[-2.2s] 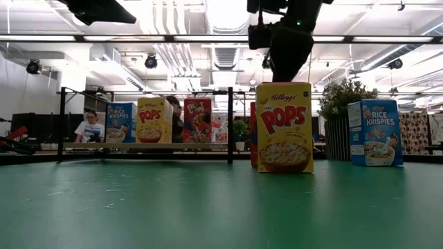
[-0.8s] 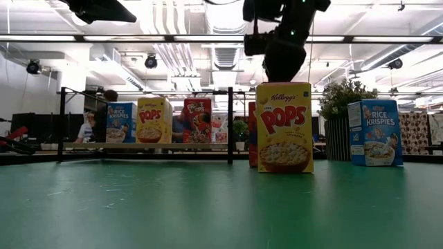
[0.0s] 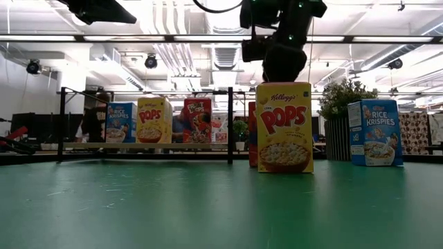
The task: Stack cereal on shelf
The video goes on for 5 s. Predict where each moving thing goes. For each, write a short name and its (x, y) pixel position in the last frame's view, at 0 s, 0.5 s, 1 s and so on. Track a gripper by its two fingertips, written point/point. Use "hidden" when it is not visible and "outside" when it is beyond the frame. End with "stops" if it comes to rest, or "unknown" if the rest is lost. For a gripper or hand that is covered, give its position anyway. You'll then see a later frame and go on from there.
red Froot Loops cereal box: (269, 134) (269, 134) (260, 118) (237, 77) (220, 92) (203, 107) (195, 114) stops
robot's right gripper: (267, 112)/(266, 113) (267, 109)/(266, 110) (264, 96)/(263, 98) (233, 38)/(234, 45) (191, 52)/(193, 55) (198, 90)/(199, 90) (198, 93)/(199, 92) (197, 95)/(198, 94) (197, 96)/(199, 95) stops

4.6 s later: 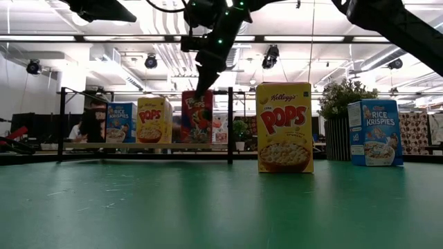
robot's left gripper: (135, 19)/(135, 19) (135, 19)/(135, 19) (135, 19)/(135, 19) (135, 19)/(135, 19) (135, 19)/(135, 19) (135, 19)/(135, 19) (135, 19)/(135, 19) (135, 19)/(135, 19) (135, 19)/(135, 19) (136, 18)/(136, 18) (146, 15)/(146, 15)
robot's right gripper: (197, 99)/(198, 97) (197, 99)/(198, 97) (197, 99)/(198, 97) (197, 91)/(198, 89) (205, 77)/(206, 77) (211, 94)/(211, 94) (210, 94)/(210, 94) (208, 93)/(208, 93) (207, 72)/(207, 72) (218, 38)/(218, 38) (232, 37)/(232, 37)

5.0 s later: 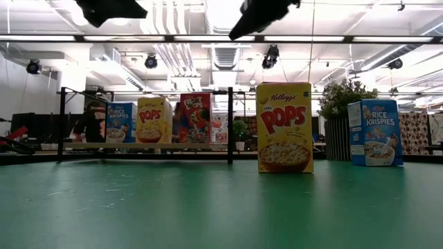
yellow Corn Pops cereal box: (284, 128) (284, 128) (284, 128) (284, 128) (284, 128) (284, 128) (284, 128) (273, 112) (243, 99) (188, 99) (144, 100)
robot's left gripper: (146, 15)/(146, 15) outside outside (258, 33)/(268, 27) (282, 55)/(287, 41) (285, 77)/(292, 66) (291, 105)/(299, 98) (293, 96)/(296, 92) (240, 57)/(235, 51) (164, 58)/(160, 57) (157, 84)/(157, 84)
robot's right gripper: (232, 37)/(232, 37) (260, 0)/(260, 0) outside outside outside stops

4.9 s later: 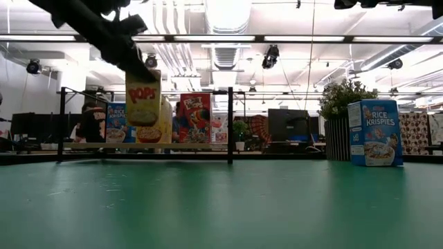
yellow Corn Pops cereal box: (143, 98) (146, 105) (148, 113) (150, 118) stops
robot's left gripper: (155, 81)/(154, 81) (162, 94)/(161, 94) (160, 98)/(159, 98) (158, 99)/(158, 101) (155, 72)/(155, 69) (138, 87)/(138, 87) (138, 95)/(138, 95) (137, 94)/(137, 94) (134, 95)/(134, 95) (145, 75)/(145, 75) (137, 81)/(137, 81)

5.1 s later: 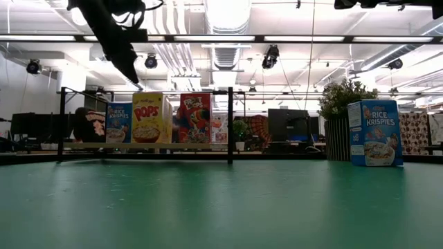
robot's left gripper: (137, 82)/(137, 82) (139, 94)/(139, 94) (141, 101)/(141, 101) (140, 90)/(140, 90) (159, 61)/(159, 61) (169, 21)/(169, 21) (169, 21)/(169, 21) (152, 39)/(152, 39) (150, 88)/(150, 88) (147, 100)/(147, 100) (146, 102)/(146, 102)
robot's right gripper: outside outside outside outside (311, 12)/(311, 12) (344, 58)/(344, 58) (371, 63)/(370, 64) (333, 49)/(330, 54) (330, 55)/(330, 55) (332, 59)/(332, 59) (332, 59)/(332, 59)

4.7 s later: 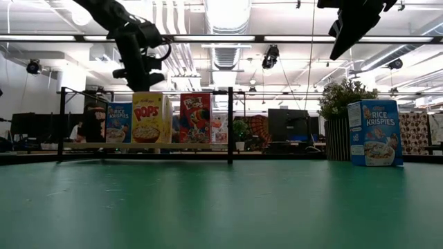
blue Rice Krispies cereal box: (375, 133) (375, 133) (375, 133) (375, 133) (375, 133) (375, 133) (372, 130) (365, 125) (357, 119) (292, 92) (257, 94)
robot's left gripper: (146, 102)/(146, 102) (147, 104)/(147, 104) (149, 105)/(149, 105) (149, 104)/(149, 104) (155, 76)/(155, 76) (161, 32)/(161, 32) (166, 8)/(166, 8) (169, 8)/(169, 8) (176, 24)/(176, 24) (206, 46)/(206, 46) (221, 31)/(221, 31)
robot's right gripper: (332, 59)/(332, 59) (332, 59)/(332, 59) (332, 59)/(332, 59) (332, 59)/(332, 59) (336, 61)/(336, 61) (376, 76)/(368, 79) (374, 95)/(359, 96) (380, 112)/(366, 113) (356, 101)/(352, 102) (294, 66)/(291, 70) (275, 87)/(270, 90)

